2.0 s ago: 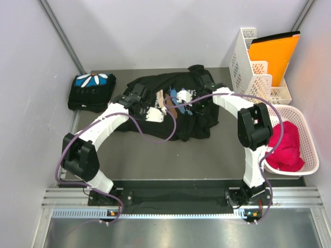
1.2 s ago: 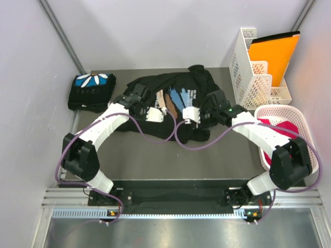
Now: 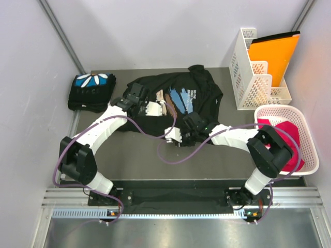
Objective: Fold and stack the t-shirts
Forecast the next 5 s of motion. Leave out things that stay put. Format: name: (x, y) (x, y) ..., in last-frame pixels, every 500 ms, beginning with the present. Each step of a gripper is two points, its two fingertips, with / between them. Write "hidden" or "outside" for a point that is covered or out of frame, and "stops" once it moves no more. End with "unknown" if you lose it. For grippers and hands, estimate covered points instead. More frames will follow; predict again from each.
robot's left gripper: (131, 105)/(131, 108) (131, 103)/(131, 106) (131, 102)/(131, 106) (132, 103)/(132, 106) (133, 102)/(133, 106) (134, 102)/(134, 105) (135, 101)/(135, 104) (136, 99)/(136, 102) stops
robot's right gripper: (181, 144)/(181, 139) (180, 138)/(180, 138) (177, 129)/(177, 129) (171, 118)/(171, 118) (171, 115)/(169, 109) (192, 123)/(189, 116) (195, 132)/(192, 124) (193, 125)/(191, 119) (189, 114)/(189, 112) (188, 105)/(188, 102) (189, 100)/(189, 95)

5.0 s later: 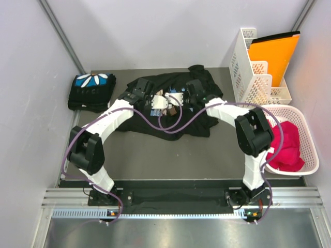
robot's left gripper: (138, 99)/(138, 103) (139, 98)/(140, 101) (137, 108)/(137, 113) (122, 109)/(122, 113) (122, 110)/(123, 113) (123, 110)/(123, 114) (123, 110)/(123, 113) (123, 110)/(124, 114) (124, 109)/(125, 113) (125, 109)/(125, 113) (126, 117)/(127, 121)
robot's right gripper: (189, 100)/(189, 95) (199, 102)/(200, 97) (195, 102)/(197, 98) (190, 109)/(192, 106) (186, 109)/(188, 107) (187, 107)/(190, 105) (186, 104)/(188, 102) (185, 107)/(187, 105) (184, 108)/(186, 106) (184, 109)/(184, 109) (192, 101)/(192, 101)

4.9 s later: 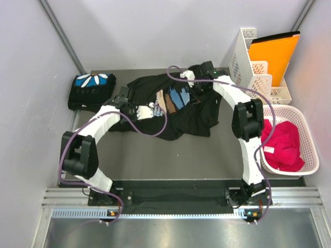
black t-shirt with brush-stroke print: (173, 104) (174, 102) (174, 100) (175, 98) stops
robot's left gripper: (126, 114)/(127, 119) (124, 129)/(124, 133) (121, 125)/(122, 129) (120, 124)/(120, 128) (121, 126)/(121, 130) (123, 126)/(123, 130) (122, 121)/(122, 128) (120, 136)/(119, 144) (119, 130)/(118, 138) (120, 131)/(120, 135) (123, 127)/(123, 127)
robot's right gripper: (190, 104)/(190, 104) (204, 93)/(204, 93) (213, 89)/(213, 89) (219, 83)/(219, 83) (219, 83)/(219, 83) (219, 82)/(219, 82) (219, 83)/(219, 83) (219, 81)/(219, 81) (219, 81)/(219, 81) (218, 80)/(218, 80) (221, 80)/(221, 80)

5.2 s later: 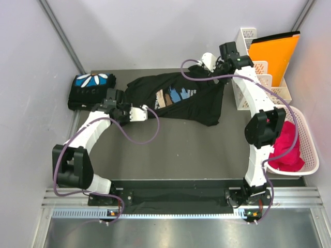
black t-shirt with brush-stroke print: (177, 97) (184, 90) (188, 88) (187, 93) (187, 99) (186, 87) (184, 40) (185, 44) (175, 95) (181, 104) (187, 113)
robot's left gripper: (123, 115)/(123, 115) (113, 108)/(113, 108) (113, 88)/(113, 88) (121, 79)/(121, 79) (107, 83)/(107, 83) (108, 50)/(108, 50) (97, 0)/(97, 0) (92, 30)/(92, 30) (118, 122)/(118, 122) (117, 134)/(117, 134) (110, 125)/(110, 125)
robot's right gripper: (223, 80)/(223, 80) (244, 63)/(244, 63) (257, 57)/(257, 57) (254, 63)/(254, 63) (277, 59)/(277, 59) (270, 20)/(270, 20) outside (276, 8)/(276, 8) (235, 111)/(235, 111) (237, 145)/(237, 145) (245, 128)/(245, 128)

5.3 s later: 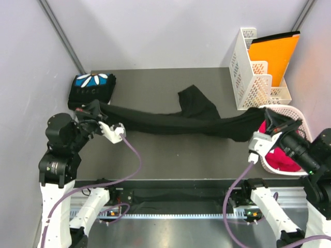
black t-shirt with brush-stroke print: (190, 118) (185, 97) (178, 70) (208, 18) (185, 98) (178, 114) (178, 117) (178, 120) (178, 123) (178, 125) (178, 127)
robot's left gripper: (99, 101)/(99, 101) (98, 54)/(98, 54) (109, 13)/(109, 13) (82, 2)/(82, 2) (116, 107)/(116, 107) (117, 123)/(117, 123) (115, 133)/(115, 133) (112, 147)/(112, 147) (111, 151)/(111, 151) (113, 150)/(109, 157) (113, 107)/(113, 118)
robot's right gripper: (267, 108)/(267, 108) (270, 54)/(270, 54) (258, 12)/(258, 12) outside (250, 111)/(250, 111) (248, 131)/(248, 131) (244, 154)/(244, 154) (241, 158)/(241, 158) (239, 160)/(239, 160) (240, 166)/(236, 148) (238, 136)/(242, 125)

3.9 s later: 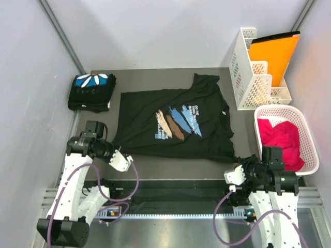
white perforated file rack: (257, 75) (257, 75) (257, 75) (257, 75) (253, 75) (250, 78) (253, 77) (256, 76) (259, 76) (263, 76) (263, 76)
orange folding board: (273, 59) (273, 59) (273, 59) (272, 60) (269, 61) (264, 65) (267, 64) (270, 63) (273, 61) (277, 60) (277, 60)
white laundry basket: (287, 140) (287, 140) (287, 140) (287, 140) (287, 141) (289, 147) stops
red t-shirt: (281, 146) (281, 146) (281, 146) (281, 146) (282, 147) (283, 153) stops
robot's left gripper: (111, 150)/(111, 150) (112, 152)/(111, 155) (113, 119)/(111, 131) (119, 103)/(119, 103) (122, 83)/(122, 83) (125, 81)/(125, 81) (131, 82)/(131, 82) (130, 81)/(130, 81) (132, 84)/(132, 84) (132, 88)/(132, 88) (134, 90)/(134, 90)
robot's right gripper: (240, 160)/(240, 160) (240, 167)/(236, 151) (239, 160)/(239, 140) (236, 84)/(236, 84) (223, 86)/(223, 86) (215, 97)/(215, 97) (218, 95)/(218, 95) (227, 94)/(227, 94) (235, 98)/(235, 98) (222, 97)/(222, 97) (220, 96)/(220, 96)

